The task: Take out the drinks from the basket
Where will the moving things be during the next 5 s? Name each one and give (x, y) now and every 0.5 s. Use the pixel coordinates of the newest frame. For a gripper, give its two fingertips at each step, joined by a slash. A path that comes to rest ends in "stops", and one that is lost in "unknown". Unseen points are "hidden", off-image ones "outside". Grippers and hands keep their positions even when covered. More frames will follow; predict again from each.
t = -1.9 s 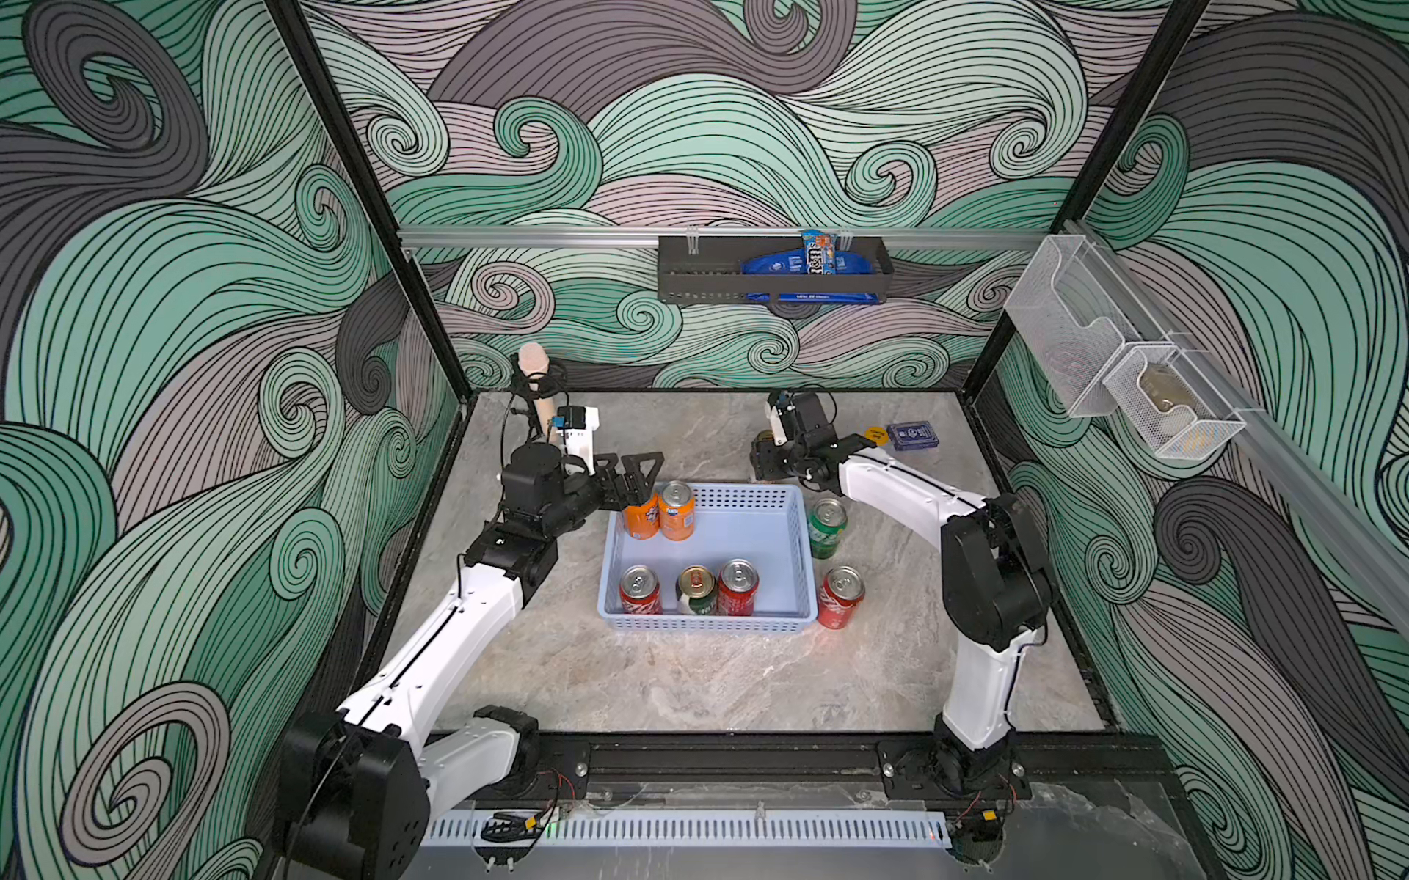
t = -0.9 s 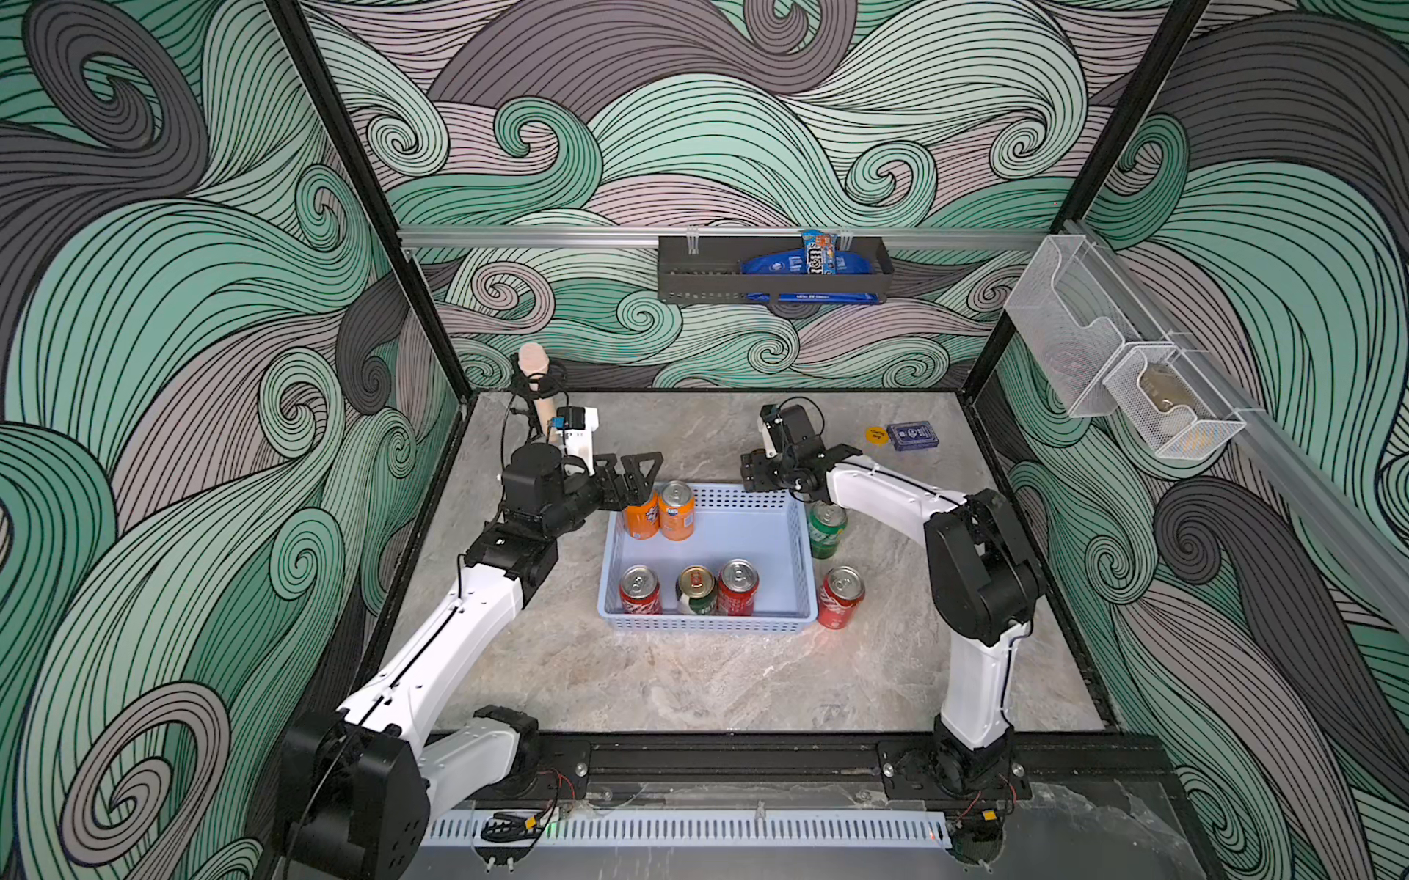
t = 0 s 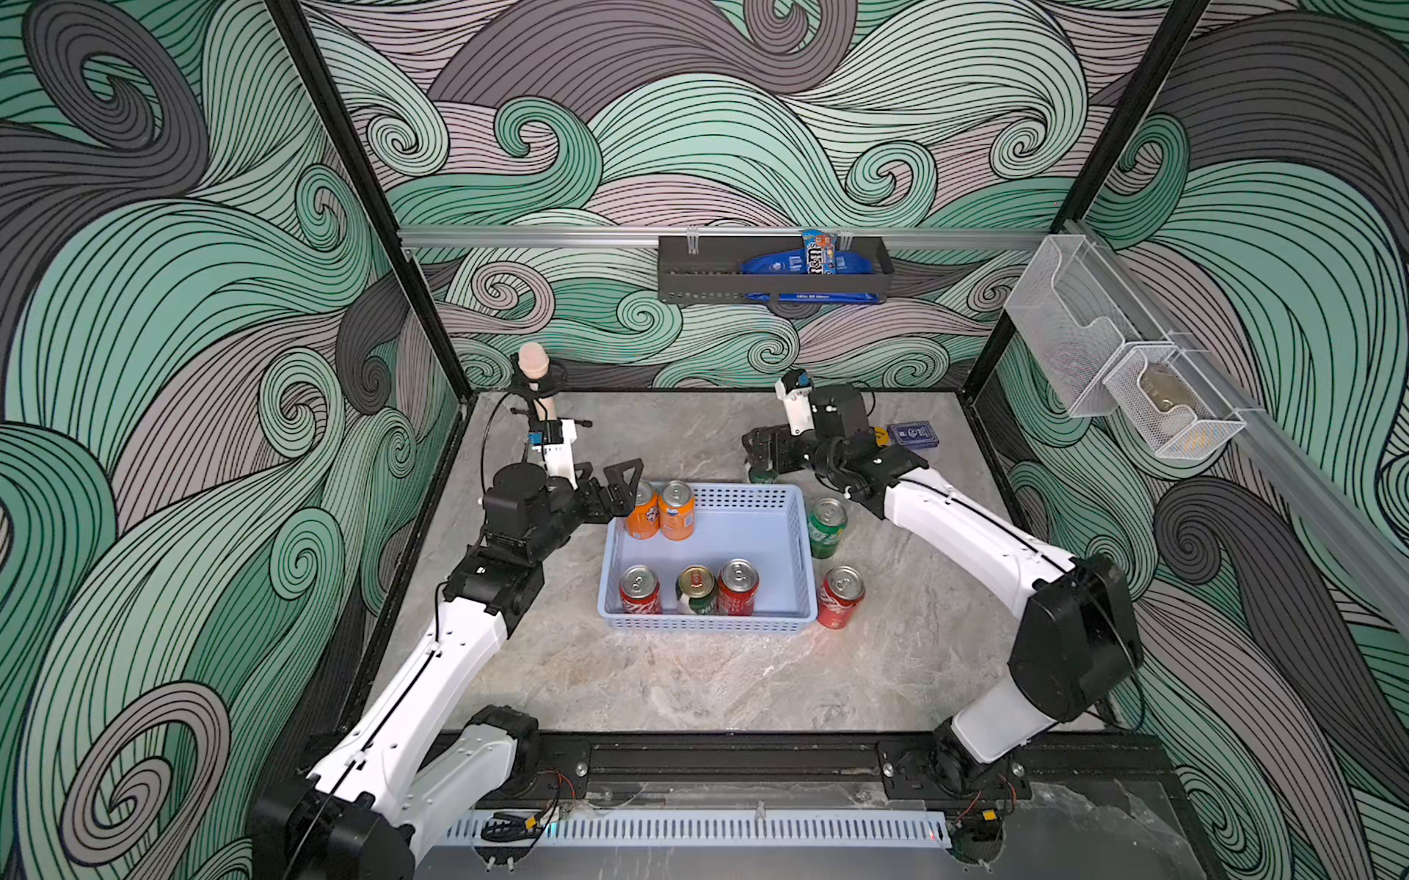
orange soda can: (678, 510) (678, 510) (678, 510) (677, 510) (676, 510) (676, 510) (676, 510) (676, 510) (688, 509) (698, 486) (709, 462)
robot's left gripper: (592, 466)/(641, 464) (572, 479)/(622, 471) (564, 490)/(614, 478) (562, 490)/(612, 477) (564, 490)/(614, 478) (569, 491)/(618, 480) (572, 492)/(621, 481) (573, 492)/(621, 481) (579, 487)/(626, 478) (610, 476)/(648, 469) (626, 467)/(659, 458)
robot's right gripper: (743, 441)/(791, 431) (713, 487)/(756, 465) (682, 513)/(722, 490) (668, 512)/(709, 490) (656, 514)/(696, 492) (657, 512)/(697, 491) (659, 518)/(695, 499) (663, 517)/(694, 501) (676, 517)/(707, 501) (683, 487)/(717, 471) (702, 455)/(737, 442)

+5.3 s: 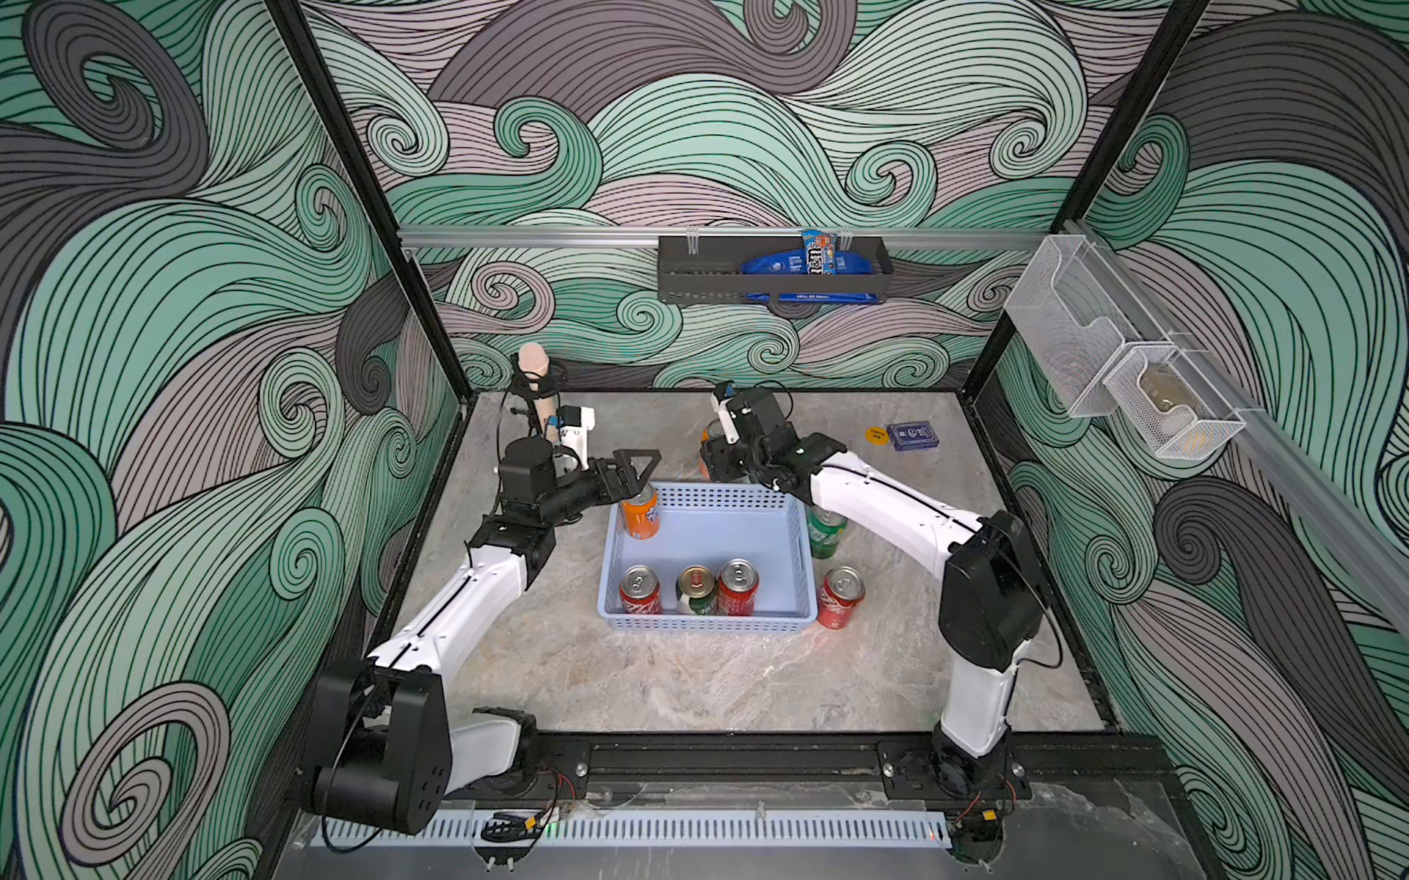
robot's left gripper: (624, 462)/(658, 455) (618, 460)/(651, 452) (611, 456)/(644, 447) (612, 456)/(644, 447) (612, 456)/(644, 447) (611, 457)/(643, 448) (601, 455)/(637, 449) (589, 454)/(629, 448) (587, 463)/(629, 456) (579, 470)/(623, 460) (571, 472)/(616, 460)
robot's right gripper: (703, 452)/(737, 441) (697, 454)/(731, 443) (702, 470)/(734, 460) (698, 475)/(731, 467) (693, 471)/(731, 462) (687, 456)/(733, 445) (710, 453)/(762, 436) (737, 482)/(787, 467) (719, 528)/(763, 506) (672, 545)/(714, 523) (649, 538)/(691, 517)

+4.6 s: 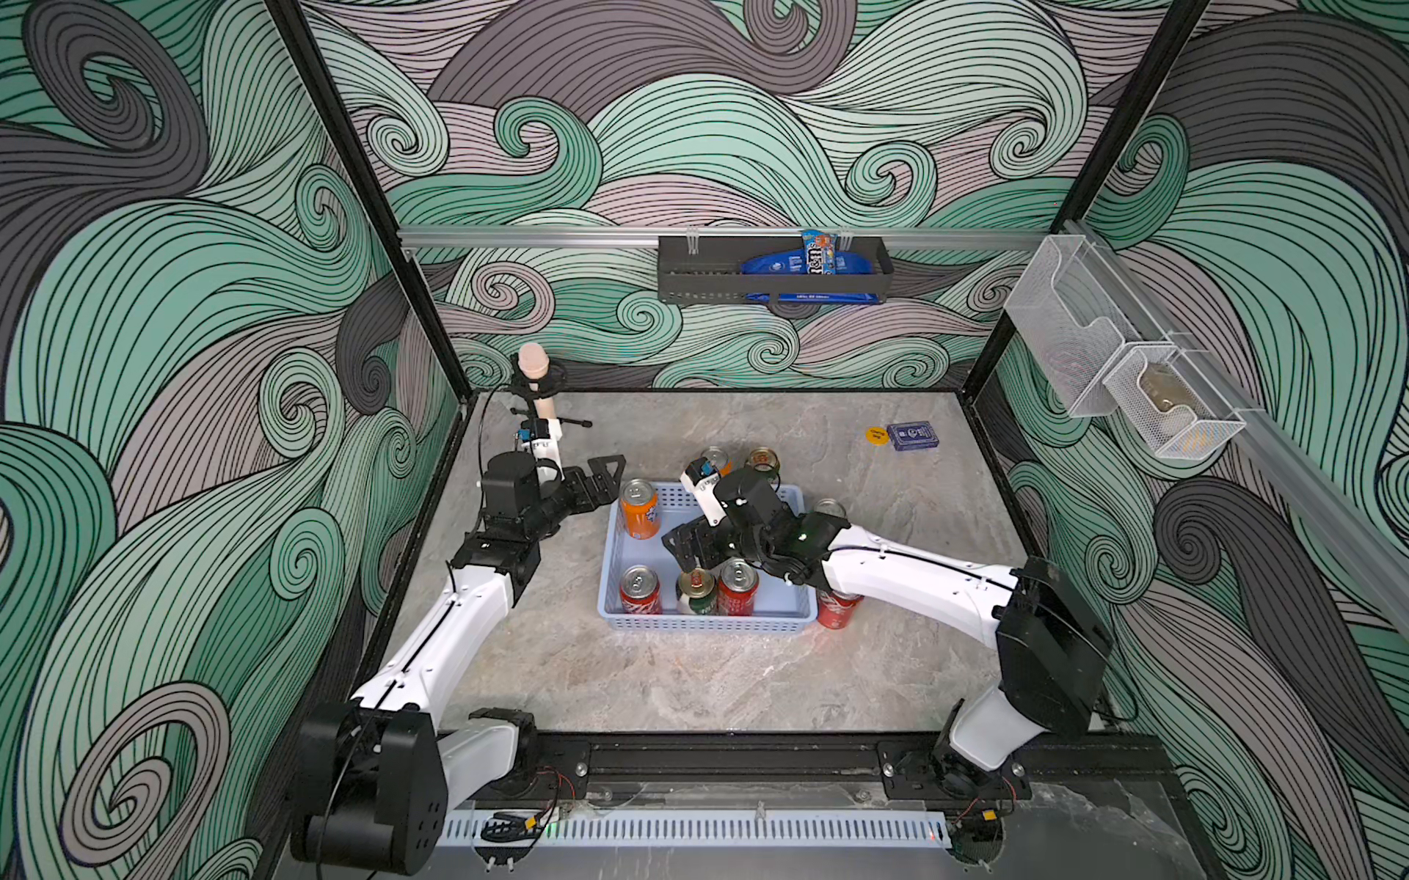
robot's left gripper: (578, 469)/(622, 459) (568, 474)/(613, 461) (562, 479)/(608, 464) (545, 477)/(592, 458) (542, 477)/(588, 457) (544, 478)/(588, 458) (545, 478)/(589, 458) (546, 478)/(590, 458) (560, 473)/(602, 457) (567, 472)/(607, 458) (573, 467)/(611, 454)
robot's right gripper: (664, 541)/(707, 519) (648, 539)/(690, 517) (631, 532)/(676, 511) (620, 514)/(665, 496) (618, 514)/(663, 497) (615, 514)/(659, 498) (621, 511)/(657, 499) (627, 512)/(660, 500) (632, 511)/(666, 499) (633, 498)/(667, 486) (635, 492)/(670, 479)

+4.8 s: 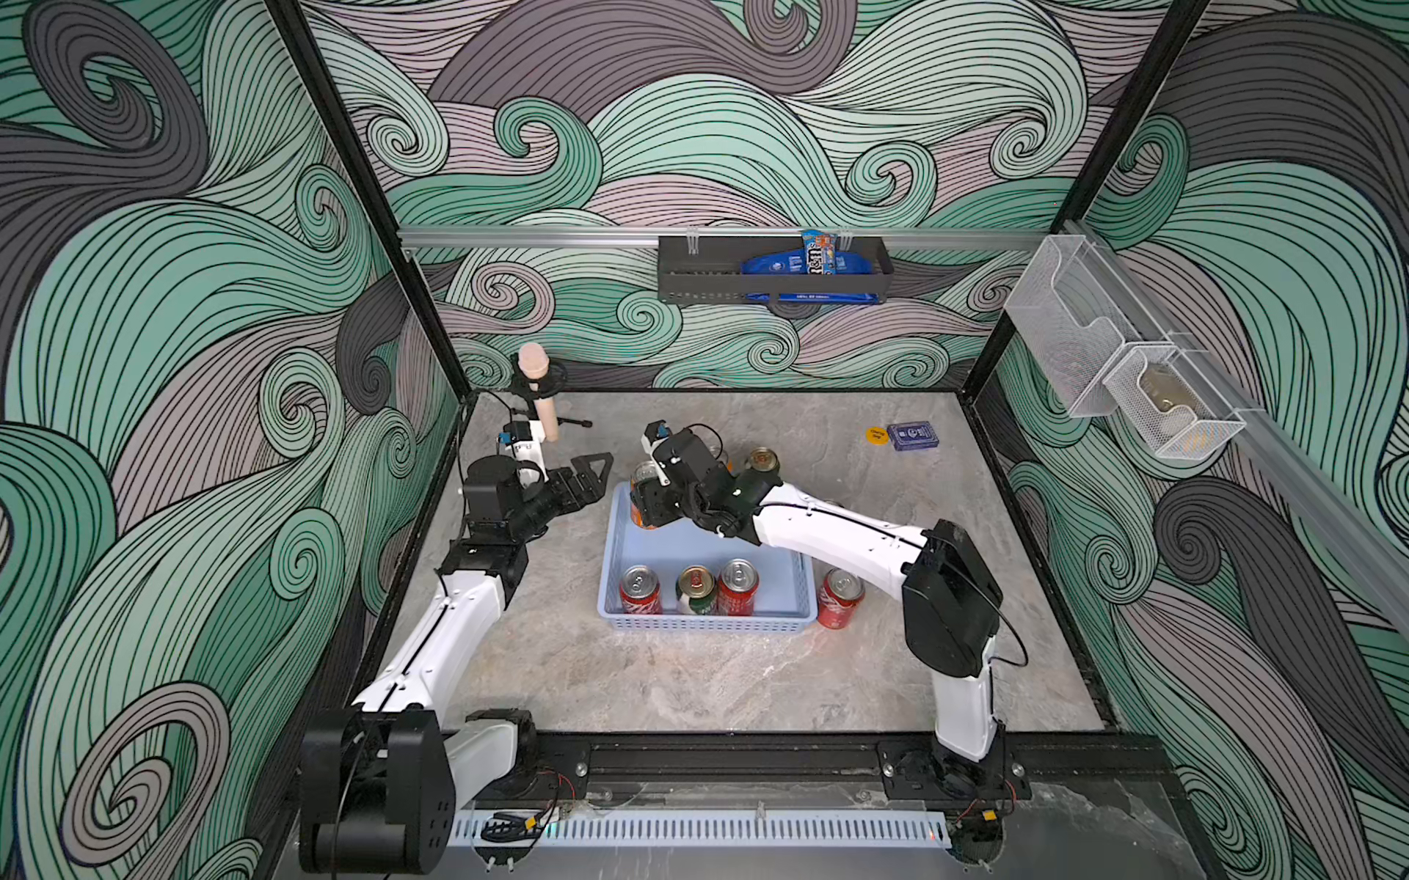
orange soda can: (647, 497) (647, 478) (647, 460) (647, 451) (663, 447) (661, 458) stops
robot's left gripper: (570, 470)/(609, 457) (581, 453)/(615, 438) (579, 440)/(612, 427) (564, 443)/(595, 427) (564, 442)/(596, 427) (565, 442)/(596, 427) (565, 441)/(595, 426) (565, 441)/(595, 426) (563, 441)/(594, 426) (563, 453)/(594, 436) (557, 499)/(593, 481)
robot's right gripper: (634, 495)/(669, 482) (638, 485)/(673, 471) (633, 448)/(669, 436) (634, 446)/(668, 436) (649, 440)/(682, 433) (648, 452)/(680, 445) (648, 467)/(680, 459) (635, 467)/(676, 458) (626, 447)/(672, 434) (671, 503)/(716, 480) (719, 554)/(766, 528)

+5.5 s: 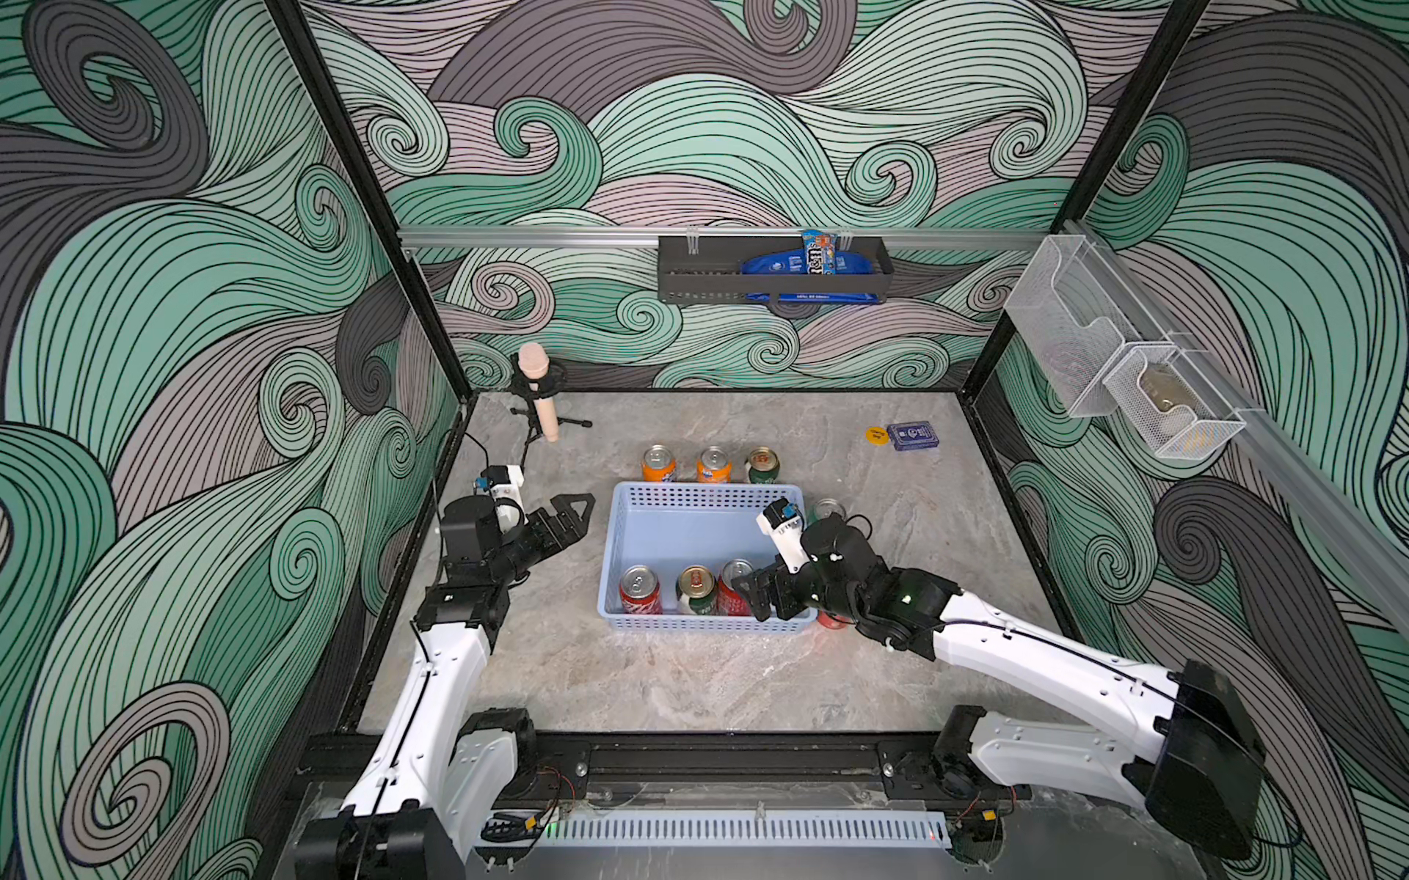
red cola can: (737, 587) (737, 587) (737, 587) (733, 590) (747, 578) (755, 562) (752, 571) (750, 609) (767, 634) (786, 647) (790, 654)
robot's left gripper: (554, 520)/(591, 499) (548, 518)/(589, 499) (548, 517)/(589, 498) (548, 517)/(589, 498) (547, 516)/(588, 498) (548, 515)/(587, 495) (560, 523)/(599, 508) (585, 533)/(624, 523) (615, 552)/(655, 547) (605, 544)/(648, 540) (599, 540)/(645, 537)
robot's right gripper: (733, 584)/(775, 561) (726, 600)/(769, 576) (723, 601)/(766, 577) (715, 601)/(757, 576) (724, 596)/(757, 578) (742, 560)/(777, 544) (741, 576)/(776, 558) (736, 615)/(768, 589) (753, 653)/(785, 626) (767, 660)/(801, 636) (772, 665)/(807, 643)

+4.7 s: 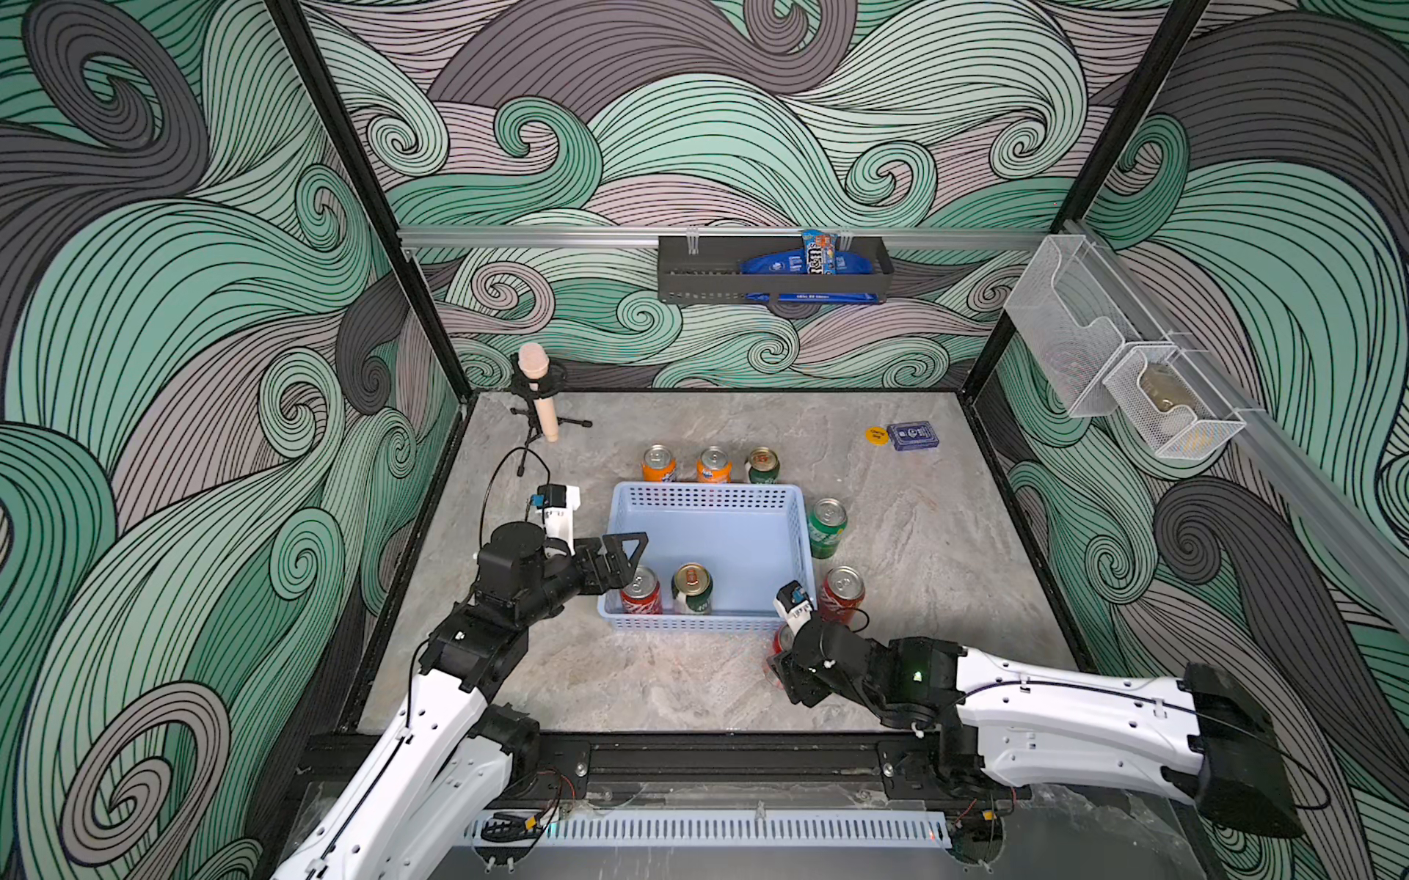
green can with gold top: (691, 587) (691, 587) (691, 587) (691, 587) (691, 587) (691, 587) (691, 587) (691, 588) (699, 587) (709, 591) (710, 610)
robot's left gripper: (601, 542)/(646, 538) (598, 540)/(645, 536) (596, 538)/(643, 535) (596, 538)/(643, 534) (570, 540)/(618, 526) (565, 539)/(612, 522) (567, 537)/(614, 521) (569, 537)/(615, 521) (569, 536)/(615, 521) (573, 535)/(618, 521) (591, 541)/(630, 532)
robot's right gripper: (771, 663)/(805, 640) (770, 663)/(805, 641) (762, 665)/(805, 640) (752, 637)/(804, 611) (690, 594)/(744, 569) (673, 598)/(725, 573) (666, 596)/(716, 572) (668, 588)/(708, 569) (679, 591)/(713, 576) (693, 566)/(728, 549) (700, 566)/(733, 543)

